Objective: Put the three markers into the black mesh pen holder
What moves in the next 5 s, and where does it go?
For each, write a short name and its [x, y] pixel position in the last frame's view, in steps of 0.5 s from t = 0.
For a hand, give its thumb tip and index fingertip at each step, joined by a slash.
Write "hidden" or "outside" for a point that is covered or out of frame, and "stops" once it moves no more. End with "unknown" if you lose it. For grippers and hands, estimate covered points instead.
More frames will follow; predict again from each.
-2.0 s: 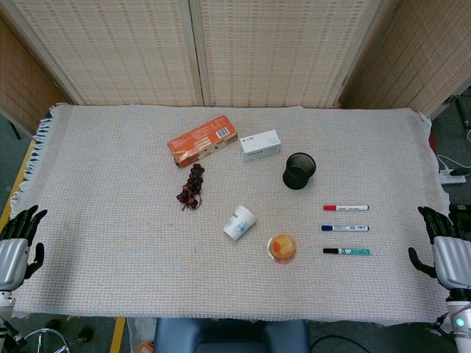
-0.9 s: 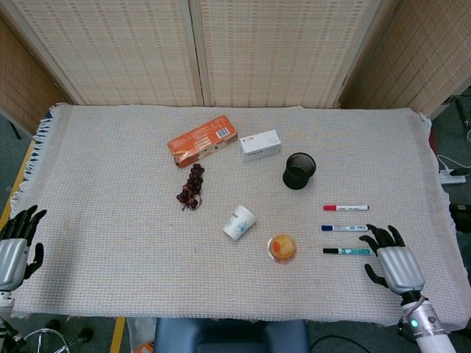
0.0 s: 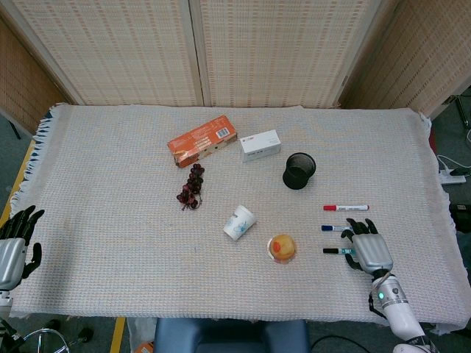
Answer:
teal marker with black cap: [347, 252] [347, 252] [348, 254] [347, 252] [339, 205] [321, 164] [294, 155] [292, 164] [296, 166] stops
right robot hand: [347, 254]/[341, 237] [348, 255]/[344, 243] [349, 257]/[347, 250] [347, 254]/[346, 248] [341, 207]/[339, 201] [323, 167]/[322, 160] [296, 159]/[294, 152] [295, 168]/[293, 156] [310, 176]/[306, 146] [330, 205]/[323, 182] [352, 238]/[347, 218]

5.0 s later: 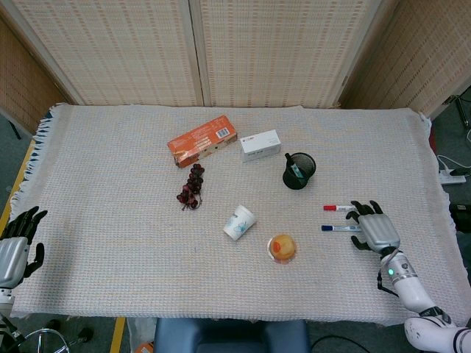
white marker with blue cap: [345, 228] [345, 228] [345, 228] [346, 229] [341, 223] [317, 179] [302, 138] [298, 154] [300, 163] stops
right robot hand: [352, 238]/[347, 218] [331, 234]/[325, 219] [333, 232]/[329, 223] [333, 232]/[330, 226] [327, 225]/[326, 219] [313, 179]/[311, 173] [301, 137]/[299, 129] [300, 156]/[294, 142] [313, 180]/[304, 158] [324, 198]/[315, 177] [354, 221]/[348, 206]

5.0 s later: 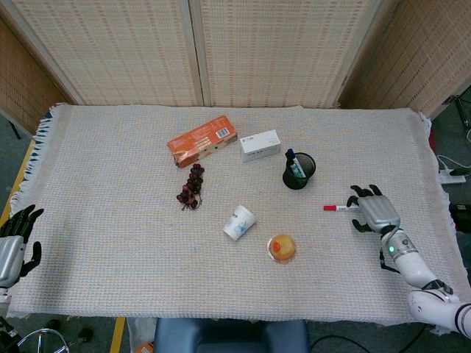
white marker with red cap: [347, 208] [347, 208] [346, 208] [344, 208] [323, 188] [310, 155] [299, 154] [301, 165] [302, 161] stops
left robot hand: [37, 243]/[43, 210] [35, 242]/[41, 210] [35, 242]/[41, 210] [35, 242]/[41, 210] [35, 242]/[41, 210] [35, 242]/[41, 210] [34, 241]/[40, 209] [35, 242]/[40, 210] [35, 242]/[41, 210] [41, 242]/[48, 210] [46, 243]/[53, 211]
right robot hand: [354, 221]/[348, 206] [337, 215]/[331, 204] [335, 214]/[331, 205] [332, 212]/[329, 205] [316, 189]/[314, 182] [307, 153]/[307, 144] [297, 152]/[296, 141] [298, 163]/[298, 153] [311, 172]/[301, 138] [311, 172]/[301, 140] [361, 229]/[356, 200]

